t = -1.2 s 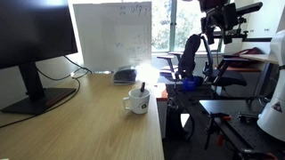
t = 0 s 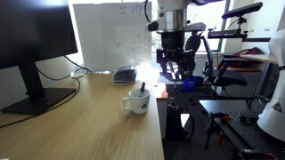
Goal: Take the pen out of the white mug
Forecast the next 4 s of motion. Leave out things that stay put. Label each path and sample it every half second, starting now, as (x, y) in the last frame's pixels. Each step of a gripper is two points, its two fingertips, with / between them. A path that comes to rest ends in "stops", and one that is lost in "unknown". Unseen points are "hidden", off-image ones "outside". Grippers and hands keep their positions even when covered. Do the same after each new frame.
grey pen with black cap: (141, 94) (141, 94) (141, 94) (141, 94) (141, 95) (138, 83) (121, 77) (108, 88) (104, 99)
black robot gripper: (166, 78)/(186, 80) (146, 86)/(156, 87) (138, 90)/(147, 91) (135, 93)/(144, 94) (141, 96)/(144, 95) (139, 80)/(142, 79) (125, 74)/(127, 75) (112, 85)/(114, 86) (103, 87)/(108, 89)

